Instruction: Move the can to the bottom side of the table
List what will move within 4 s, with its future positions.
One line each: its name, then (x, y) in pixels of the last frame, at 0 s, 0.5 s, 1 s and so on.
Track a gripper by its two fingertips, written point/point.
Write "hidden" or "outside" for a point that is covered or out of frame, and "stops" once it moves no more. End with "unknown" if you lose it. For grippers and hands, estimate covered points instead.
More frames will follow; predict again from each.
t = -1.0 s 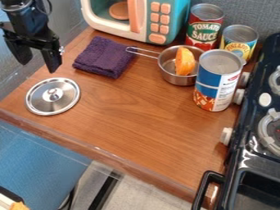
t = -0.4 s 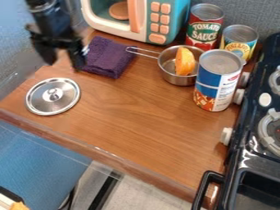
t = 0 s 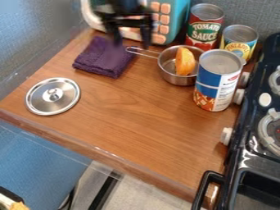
blue and white can: (217, 80) (217, 80) (217, 80) (217, 80) (214, 84) (197, 95) (175, 107) (156, 117) (145, 123)
black robot gripper: (117, 46)/(146, 49) (180, 46)/(210, 49) (208, 46)/(240, 52) (229, 63)/(259, 70) (216, 73)/(247, 83) (195, 81)/(225, 93) (174, 89)/(203, 102) (156, 99)/(184, 113) (146, 105)/(172, 121)

